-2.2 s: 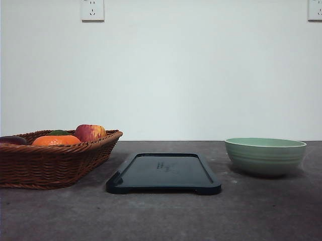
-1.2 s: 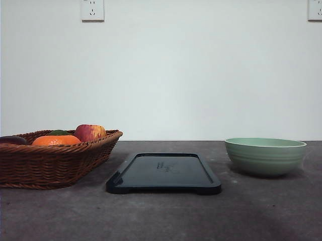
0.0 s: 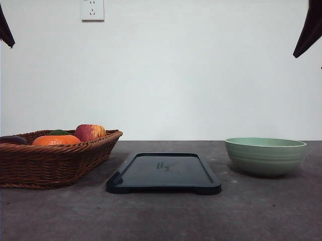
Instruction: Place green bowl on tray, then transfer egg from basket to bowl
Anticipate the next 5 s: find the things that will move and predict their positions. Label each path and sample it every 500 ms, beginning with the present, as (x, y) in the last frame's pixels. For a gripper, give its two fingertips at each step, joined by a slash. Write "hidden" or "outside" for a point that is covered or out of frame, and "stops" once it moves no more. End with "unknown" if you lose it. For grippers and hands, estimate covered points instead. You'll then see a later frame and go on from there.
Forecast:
green bowl: (266, 157) (266, 157) (266, 157) (266, 157) (271, 146) (245, 115) (185, 105) (165, 125) (161, 143) (161, 152) (160, 153)
robot's right gripper: (297, 61)/(317, 71) (292, 80)/(313, 86) (286, 137)/(306, 142) (294, 155)/(305, 157) (307, 161)/(307, 161) (278, 103)/(278, 103) (205, 109)/(205, 109) (187, 134)/(187, 134) (186, 148)/(186, 148) (182, 147)/(190, 149) (180, 84)/(187, 85)

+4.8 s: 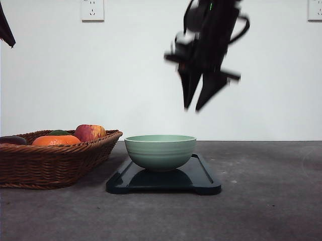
robot's left gripper: outside/(8, 49) outside/(8, 49) outside/(8, 49) (14, 61)/(38, 47) (45, 91)/(68, 86) (51, 135)/(75, 132) (50, 149)/(74, 147) (50, 155)/(74, 153) (56, 157)/(66, 157) (56, 156)/(64, 156) (62, 103)/(70, 102)
robot's right gripper: (184, 112)/(192, 113) (183, 80)/(190, 82) (239, 77)/(248, 79) (274, 62)/(283, 64) stops

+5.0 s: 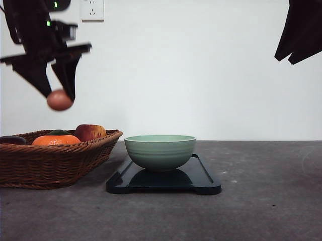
brown egg: (60, 100) (117, 70) (146, 86) (157, 120) (157, 141) hidden hidden hidden hidden hidden hidden
robot's left gripper: (62, 103)/(70, 102) (113, 73)/(120, 69) (148, 85)/(156, 82) (160, 121)/(168, 119) (160, 148)/(168, 147) (158, 157)/(172, 155) (156, 137)/(172, 134) (141, 86)/(158, 79) (89, 76)/(107, 68) (8, 71)/(28, 64) (5, 67)/(5, 67)
robot's right gripper: (274, 62)/(284, 64) (274, 62)/(284, 64) (274, 62)/(284, 64) (276, 63)/(285, 66) (276, 63)/(285, 66) (276, 63)/(285, 66) (276, 63)/(285, 66) (276, 63)/(285, 66) (277, 64)/(287, 66) (278, 63)/(287, 65) (280, 66)/(281, 66)

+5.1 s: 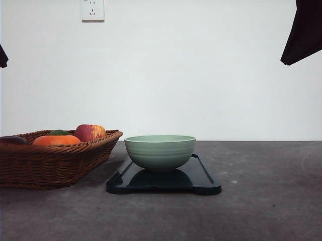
robot's left gripper: (4, 67)/(4, 67) outside outside outside stops
robot's right gripper: (279, 65)/(280, 66) (280, 65)/(281, 65) (280, 65)/(281, 65) (280, 65)/(281, 65) (281, 63)/(282, 63) outside outside outside stops

